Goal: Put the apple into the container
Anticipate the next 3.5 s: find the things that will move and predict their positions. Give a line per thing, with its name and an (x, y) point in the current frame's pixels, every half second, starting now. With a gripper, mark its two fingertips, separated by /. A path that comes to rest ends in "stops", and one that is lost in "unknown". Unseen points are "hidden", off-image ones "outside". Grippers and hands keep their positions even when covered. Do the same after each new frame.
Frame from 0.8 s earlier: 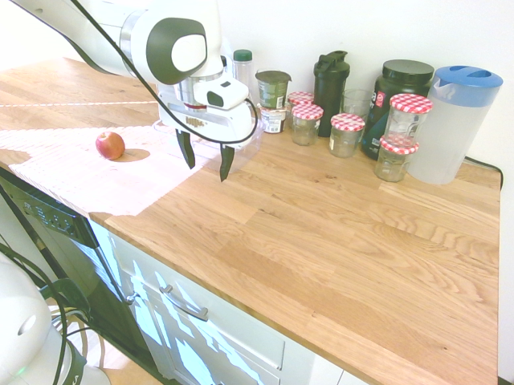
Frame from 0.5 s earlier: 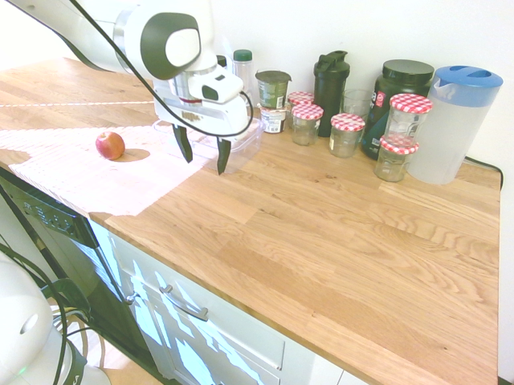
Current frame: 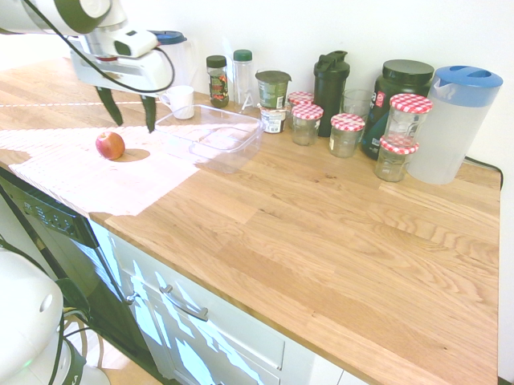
red apple: (110, 146) (110, 146) (108, 146) (111, 142) (102, 97) (186, 112) (206, 128) (208, 142)
gripper: (145, 130)/(116, 124) (121, 135)/(92, 134) (124, 145)/(95, 147) (131, 150)/(105, 151) (123, 105)/(100, 104) (212, 111)/(191, 107) (223, 143)/(203, 138) (224, 148)/(203, 142)

